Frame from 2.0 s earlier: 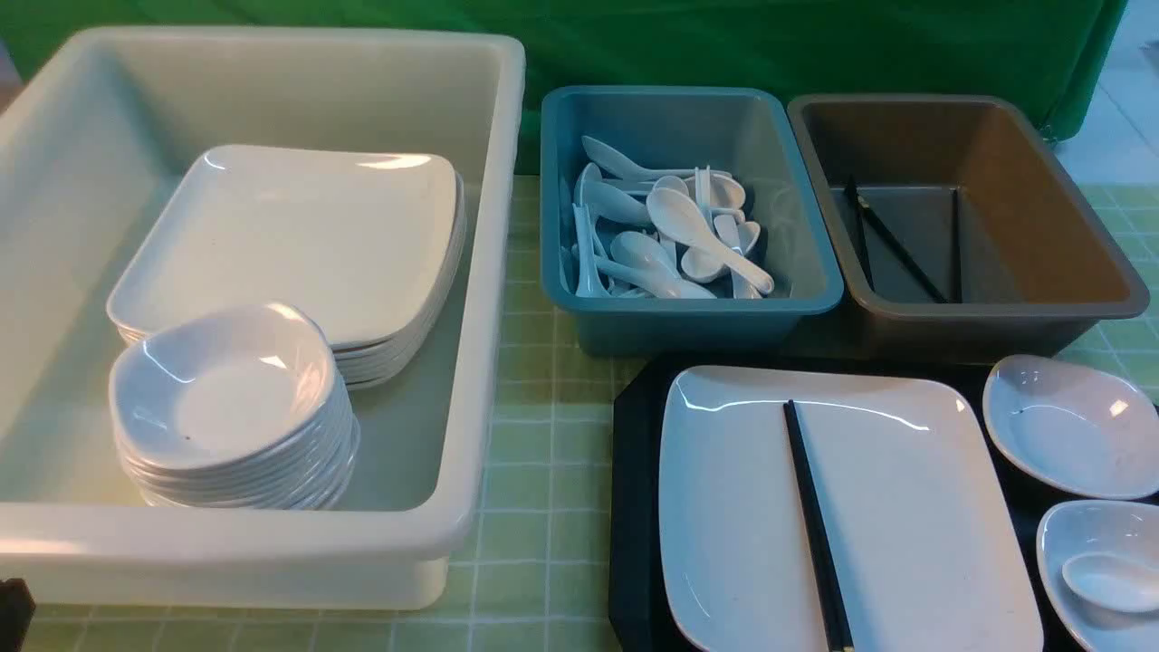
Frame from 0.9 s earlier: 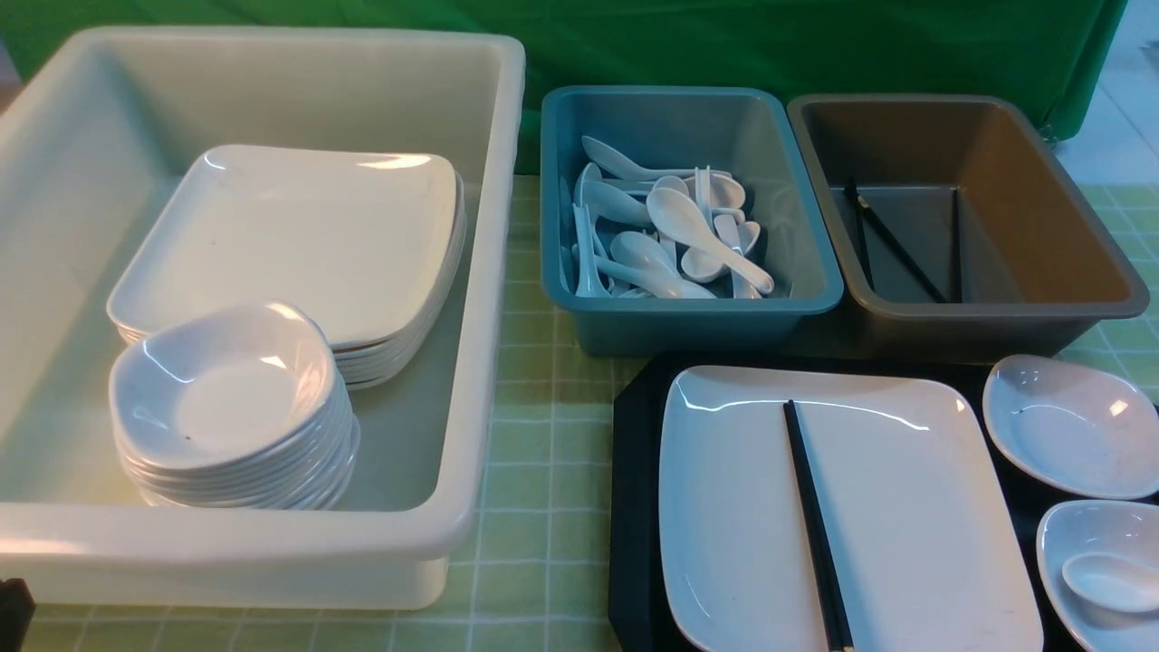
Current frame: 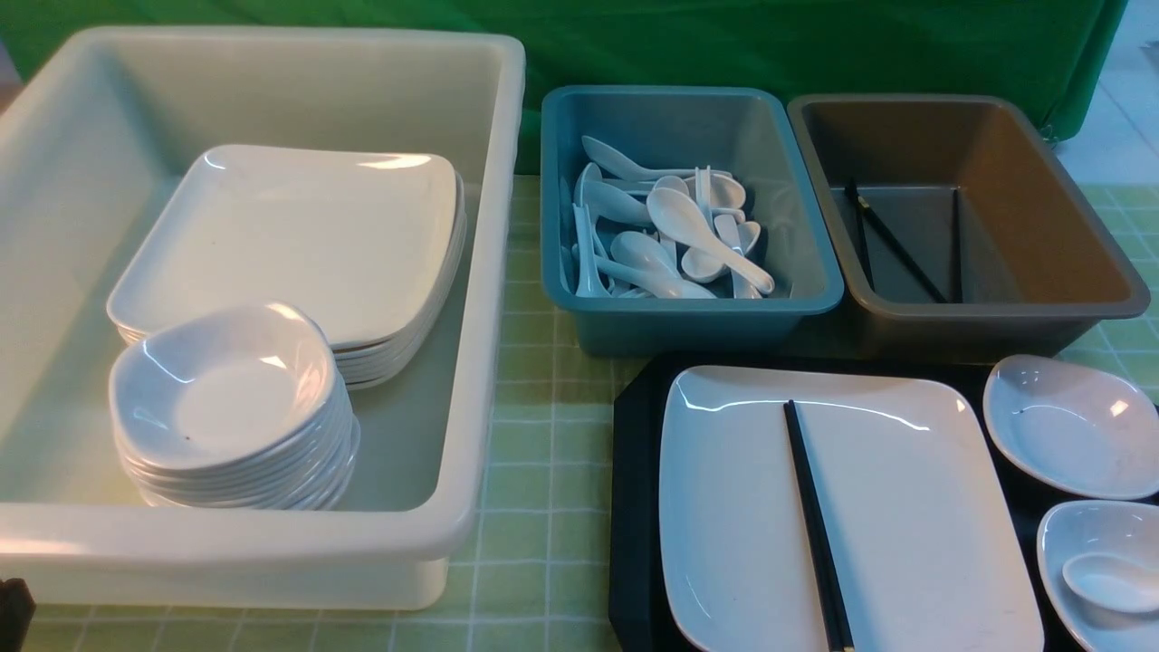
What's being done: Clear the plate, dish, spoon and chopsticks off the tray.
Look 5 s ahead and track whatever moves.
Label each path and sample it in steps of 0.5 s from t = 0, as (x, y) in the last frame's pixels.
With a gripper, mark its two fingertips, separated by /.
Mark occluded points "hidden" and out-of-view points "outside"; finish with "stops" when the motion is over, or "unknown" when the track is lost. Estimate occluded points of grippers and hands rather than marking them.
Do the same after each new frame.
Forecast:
white soup spoon: (1119, 583) (1119, 583) (1119, 583) (1119, 583) (1119, 583) (1119, 583) (1119, 583) (1119, 583) (1141, 617) (1075, 288) (721, 100)

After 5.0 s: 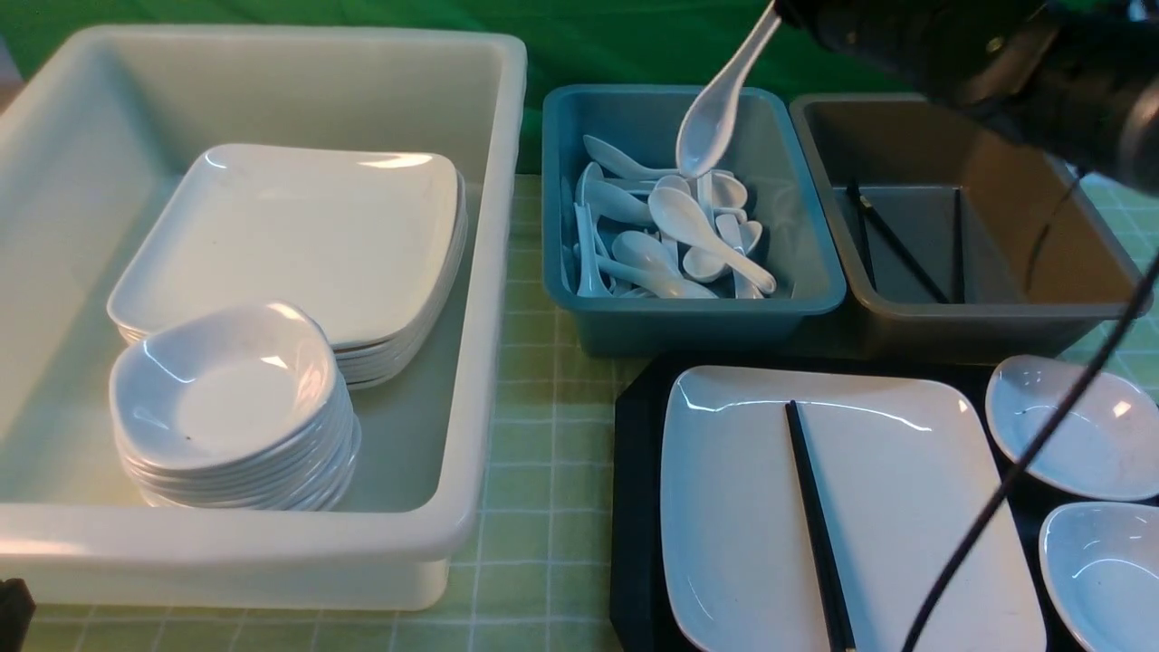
white soup spoon: (721, 100) (703, 192) stops
pair of black chopsticks: (819, 529) (819, 529) (819, 529) (819, 529) (819, 529) (815, 540) (858, 514) (1011, 154) (956, 145) (933, 248) (933, 248)
robot's right gripper: outside (698, 81)/(751, 94) (874, 202)/(879, 201) (795, 543)/(861, 526) (789, 597)/(853, 582) (818, 593)/(832, 589) (868, 580)/(884, 575) (984, 179)/(1001, 178) (941, 150)/(958, 151) (978, 215)/(989, 215) outside

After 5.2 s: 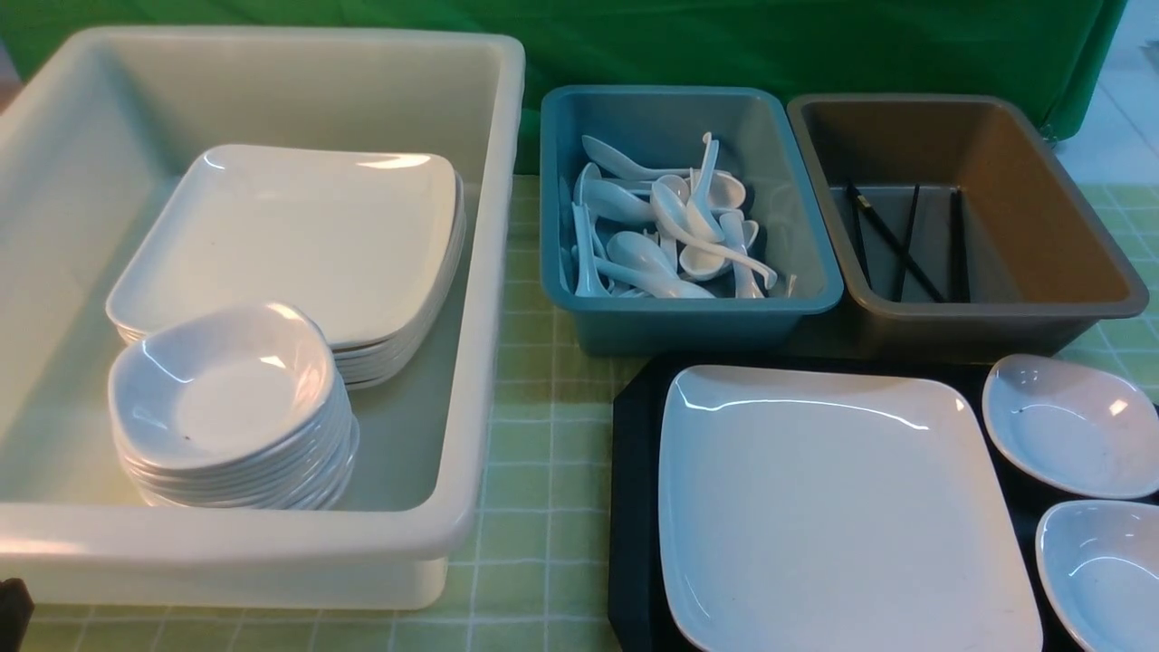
white square plate: (842, 518) (842, 518) (842, 518) (842, 518) (842, 518) (842, 518) (841, 516) (844, 509) (851, 500) (898, 530) (900, 487)
small white dish: (1114, 580) (1114, 580) (1114, 580) (1114, 580) (1114, 580) (1114, 580) (1112, 581) (1110, 582) (1110, 583) (1128, 603) (1132, 613)
robot's left gripper: (8, 593)/(11, 593) (39, 550)/(38, 548) outside (392, 469)/(394, 468) outside outside/(750, 623) (692, 646)/(753, 599) (692, 620)/(746, 572) (710, 606)/(718, 598) (774, 617)/(779, 615) (765, 565)/(770, 562)

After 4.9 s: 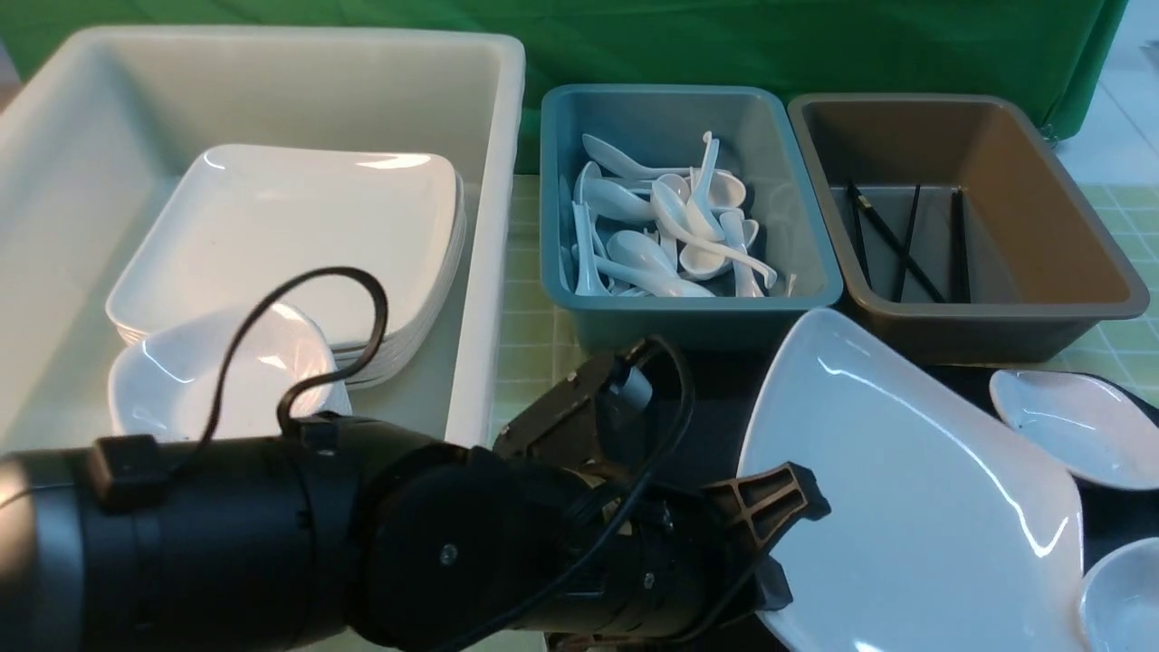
white square plate: (909, 514) (737, 350) (451, 150) (233, 97) (248, 169) (269, 204) (271, 206) (262, 230) (284, 241) stops
robot's left gripper: (769, 590)/(773, 587) (700, 470)/(704, 466) (283, 232)/(287, 227) (56, 122)/(58, 118) (98, 208)/(100, 205) (131, 263)/(133, 260) (133, 266)/(136, 263) (99, 295)/(125, 277) (53, 224)/(110, 188) (318, 123)/(319, 122) (872, 523)/(919, 530)

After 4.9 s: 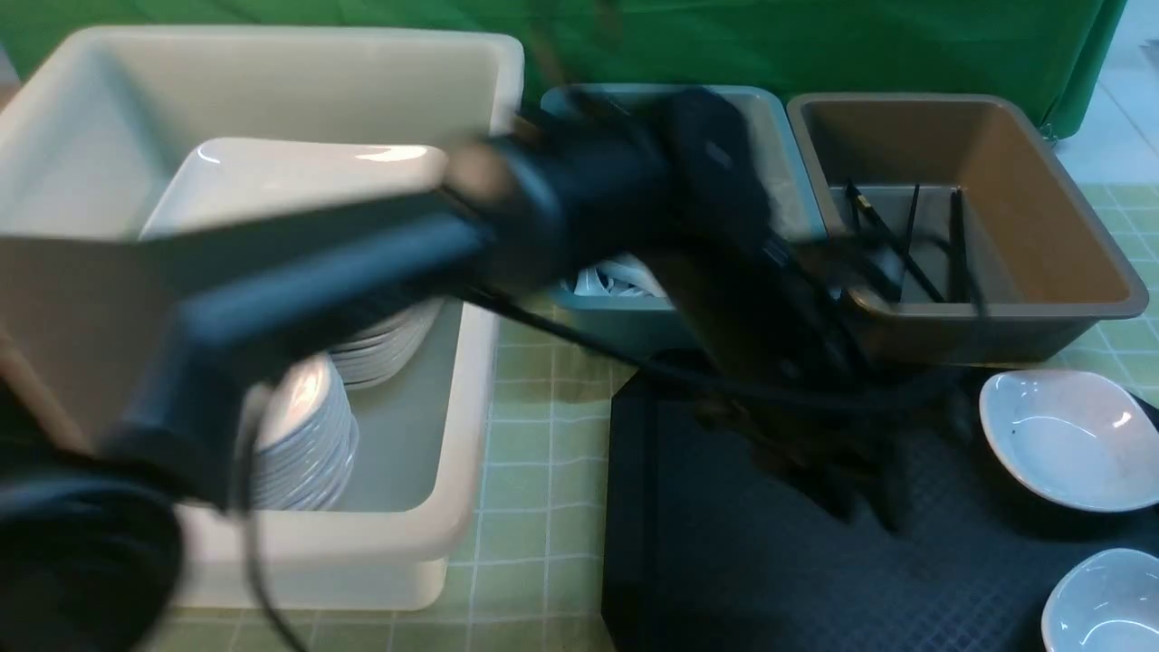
small white dish: (1117, 616) (1117, 616) (1117, 616) (1119, 618) (1099, 496) (826, 284) (237, 243) (217, 357) (219, 380) stops
robot's left gripper: (836, 483)/(872, 486) (1035, 566)/(1104, 597) (1065, 578)/(1129, 609) (1063, 603)/(1126, 632) (1075, 618)/(1080, 620) outside (158, 227)/(162, 226) (138, 379)/(140, 376) (112, 415)/(155, 380) (225, 202)/(280, 137) (753, 355)/(753, 355)

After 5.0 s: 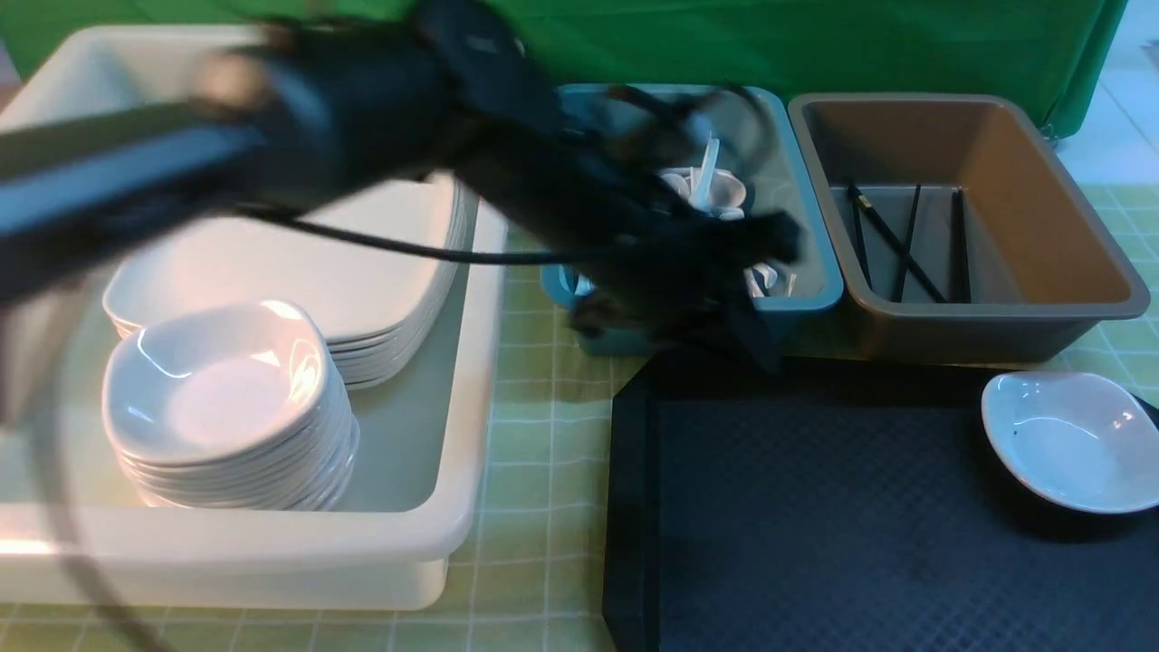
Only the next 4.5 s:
robot's left gripper: (753, 355)/(753, 355) (916, 391)/(940, 389) (972, 421)/(1029, 411) (985, 421)/(1036, 412) (989, 430)/(1041, 420) (991, 466)/(1044, 456) (1003, 403)/(1059, 393) (980, 446)/(1036, 442) (999, 462)/(1052, 453) (1015, 464)/(1044, 459)

